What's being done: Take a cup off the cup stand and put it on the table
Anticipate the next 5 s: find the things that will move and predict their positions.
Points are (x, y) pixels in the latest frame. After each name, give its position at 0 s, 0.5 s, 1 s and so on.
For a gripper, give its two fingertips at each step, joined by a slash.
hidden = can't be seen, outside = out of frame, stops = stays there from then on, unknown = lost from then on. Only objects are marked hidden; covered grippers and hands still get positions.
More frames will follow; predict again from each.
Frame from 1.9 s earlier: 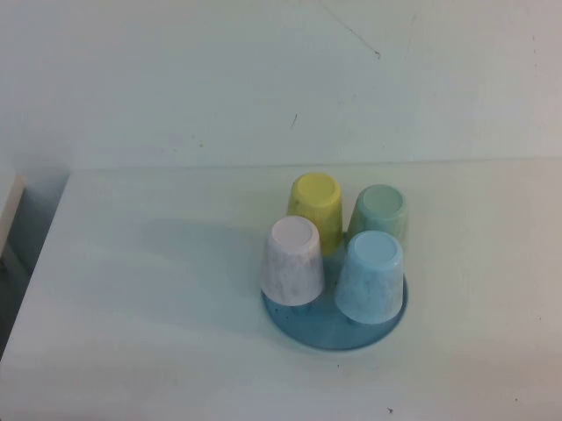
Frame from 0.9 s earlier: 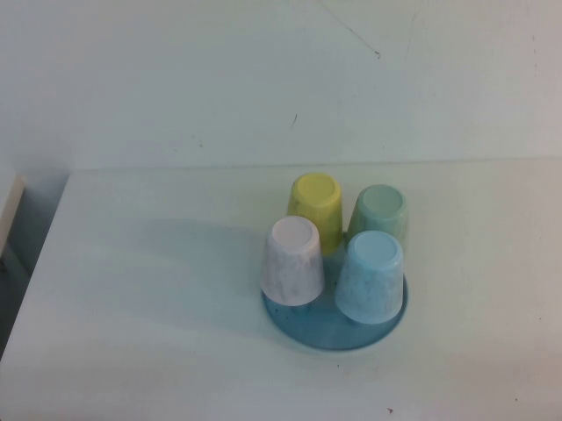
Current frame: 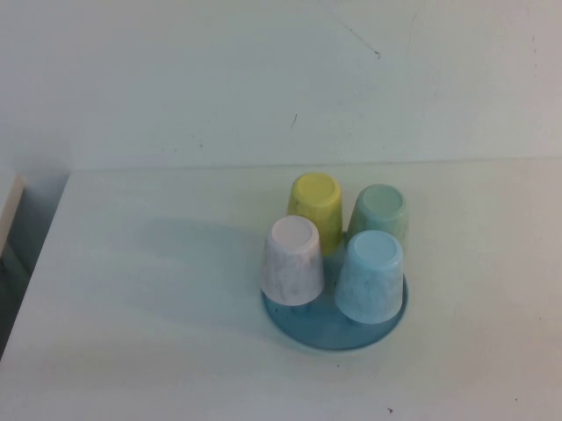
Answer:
light blue cup: (371, 277) (371, 277) (371, 277) (371, 277) (371, 277) (368, 278) (360, 280) (362, 280) (364, 281) (353, 217) (343, 154)
robot's left gripper: outside outside outside outside outside outside outside (2, 370)/(2, 370) (1, 368)/(1, 368) (14, 367)/(14, 367) (71, 341)/(71, 341)
robot's right gripper: outside outside outside outside (416, 246)/(416, 246) (363, 276)/(381, 227) (361, 283)/(380, 236) (357, 284)/(381, 241) (356, 284)/(381, 240) (359, 284)/(378, 250) (367, 211)/(389, 177)

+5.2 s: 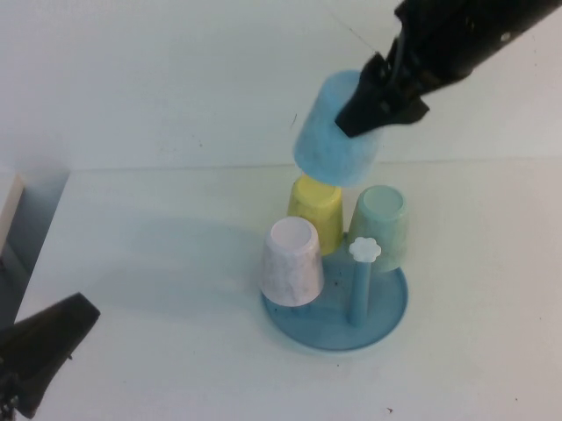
light blue cup: (339, 129) (185, 126) (106, 172) (65, 178) (64, 215) (110, 261) (153, 285) (197, 310) (213, 313) (222, 311) (225, 314)
robot's left gripper: (90, 308)/(90, 307) (38, 227)/(42, 197) (22, 214)/(17, 176) (17, 208)/(18, 182) (32, 202)/(32, 202) (124, 312)/(125, 312) (149, 269)/(149, 269) (214, 298)/(215, 299) (222, 267)/(242, 275) (162, 187)/(167, 189) (50, 252)/(55, 254)
robot's right gripper: (344, 121)/(373, 88) (199, 133)/(225, 118) (142, 139)/(165, 130) (84, 158)/(106, 146) (83, 151)/(102, 140) (216, 94)/(218, 92) (409, 214)/(409, 214) outside outside outside outside

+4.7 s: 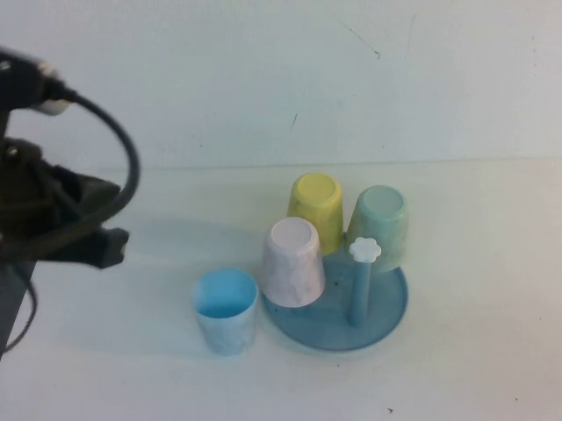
robot's left gripper: (113, 197)/(118, 199) (28, 261)/(33, 263) (27, 270)/(33, 272) outside outside outside stops

